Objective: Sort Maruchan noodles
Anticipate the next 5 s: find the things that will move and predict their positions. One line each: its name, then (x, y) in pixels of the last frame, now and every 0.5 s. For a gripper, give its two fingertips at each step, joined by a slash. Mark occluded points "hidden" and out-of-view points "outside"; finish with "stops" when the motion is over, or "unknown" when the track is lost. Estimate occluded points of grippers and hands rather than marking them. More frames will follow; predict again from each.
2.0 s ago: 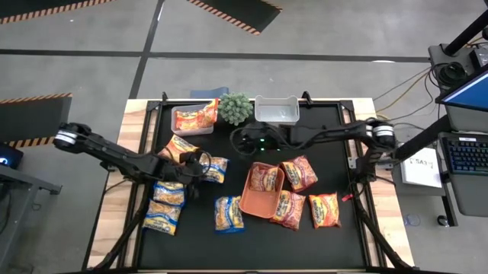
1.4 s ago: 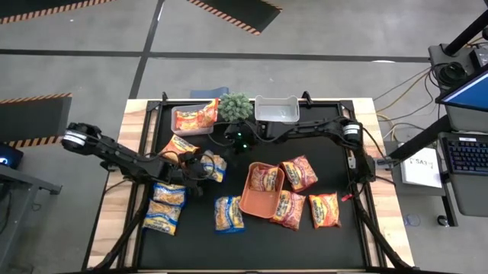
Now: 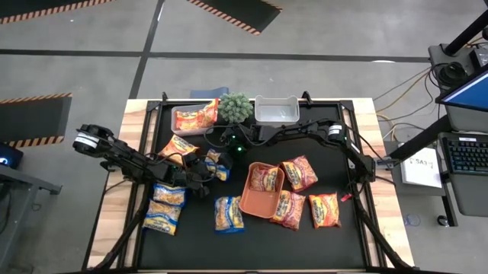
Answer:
blue noodle packet: (213, 164) (213, 162) (219, 153) (234, 136) (275, 97) (290, 96) (291, 102) hidden hidden hidden (291, 107)
left gripper: (209, 164)/(210, 168) (206, 160)/(209, 169) (203, 155)/(207, 164) (202, 155)/(202, 158) (198, 147)/(198, 150) (195, 138)/(195, 141) (196, 138)/(196, 141) (199, 139)/(199, 142) (200, 140)/(200, 143) (204, 144)/(203, 147) (209, 155)/(209, 158)
right gripper: (217, 158)/(223, 167) (217, 158)/(220, 163) (223, 150)/(224, 153) (239, 134)/(241, 137) (274, 101)/(276, 104) (288, 98)/(290, 101) (287, 105)/(290, 108) (286, 108)/(289, 111) (286, 107)/(289, 113) (281, 111)/(285, 120) (273, 135)/(276, 147)

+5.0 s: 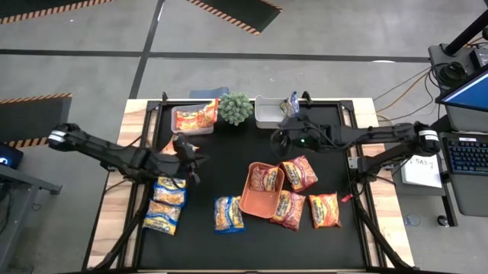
blue noodle packet: (170, 191) (170, 191) (170, 191) (175, 189) (183, 185) (192, 181) (197, 180) (204, 172) (208, 167) (209, 164) (210, 157)
left gripper: (209, 156)/(209, 159) (199, 169)/(197, 175) (189, 183)/(185, 190) (187, 186)/(182, 194) (190, 183)/(186, 189) (193, 180)/(191, 185) (192, 178)/(191, 182) (198, 173)/(198, 176) (202, 169)/(204, 172) (203, 165)/(204, 168) (204, 158)/(205, 161)
right gripper: (273, 137)/(275, 148) (271, 139)/(272, 151) (270, 141)/(270, 153) (269, 141)/(268, 154) (268, 140)/(266, 152) (268, 140)/(265, 151) (266, 140)/(264, 151) (261, 139)/(259, 149) (248, 139)/(248, 150) (235, 144)/(239, 156) (229, 145)/(236, 157)

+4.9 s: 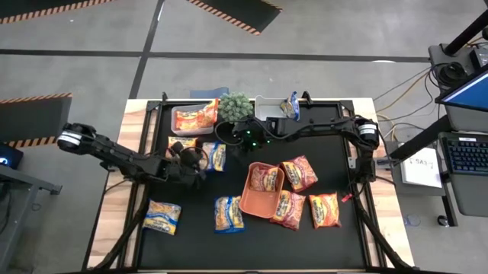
blue noodle packet: (210, 157) (210, 157) (210, 157) (212, 156) (214, 157) (211, 159) (211, 161) (214, 160) (224, 149) (252, 124) (275, 111)
right gripper: (230, 145)/(236, 157) (226, 145)/(235, 158) (222, 143)/(231, 154) (220, 146)/(228, 157) (218, 150)/(225, 160) (216, 155)/(220, 159) (216, 155)/(219, 159) (218, 154)/(220, 157) (227, 142)/(229, 145) (253, 120)/(256, 122) (275, 112)/(278, 113)

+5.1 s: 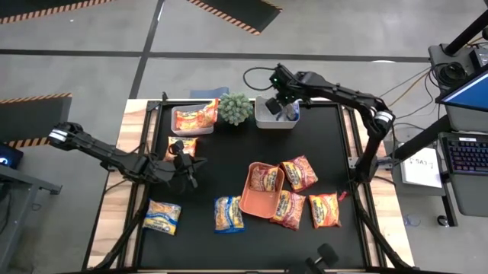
right gripper: (279, 111)/(282, 113) (279, 114)/(282, 116) (279, 115)/(282, 116) (274, 112)/(284, 118) (270, 114)/(280, 123) (277, 132)/(286, 142) (284, 151)/(292, 161) (293, 159)/(300, 171) (298, 161)/(303, 171) (297, 164)/(300, 169) (295, 162)/(297, 165)

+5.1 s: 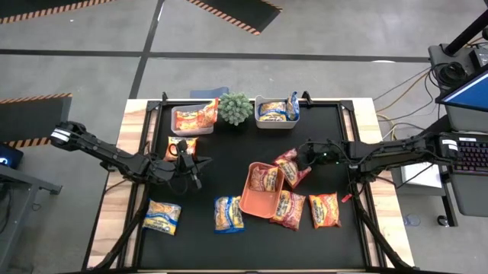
dark red noodle packet: (291, 167) (288, 142) (290, 139) (291, 140) (291, 140) (290, 140) (287, 141) (283, 140) (282, 139) (279, 141) (276, 145)
right gripper: (294, 161)/(296, 164) (293, 138)/(293, 141) (293, 137)/(294, 141) (298, 136)/(300, 141) (300, 135)/(302, 138) (299, 137)/(300, 140) (294, 140)/(295, 143) (290, 139)/(290, 142) (288, 136)/(288, 139) (284, 137)/(285, 140) (279, 141)/(280, 145)

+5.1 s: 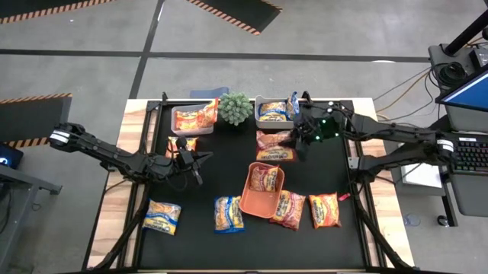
dark red noodle packet: (275, 146) (266, 169) (262, 178) (261, 181) (259, 185) (258, 187) stops
left gripper: (213, 152)/(213, 155) (213, 152)/(213, 155) (214, 153)/(213, 156) (216, 154)/(215, 157) (216, 154)/(215, 157) (216, 154)/(215, 157) (218, 156)/(217, 159) (224, 166)/(224, 169) (235, 167)/(235, 177) (247, 168)/(247, 181) (251, 169)/(252, 181)
right gripper: (278, 142)/(279, 145) (271, 160)/(273, 163) (265, 172)/(268, 174) (261, 177)/(264, 179) (257, 183)/(262, 185) (254, 180)/(265, 186) (256, 175)/(265, 184) (261, 171)/(264, 187) (269, 160)/(269, 174) (282, 148)/(280, 164) (285, 144)/(283, 161)

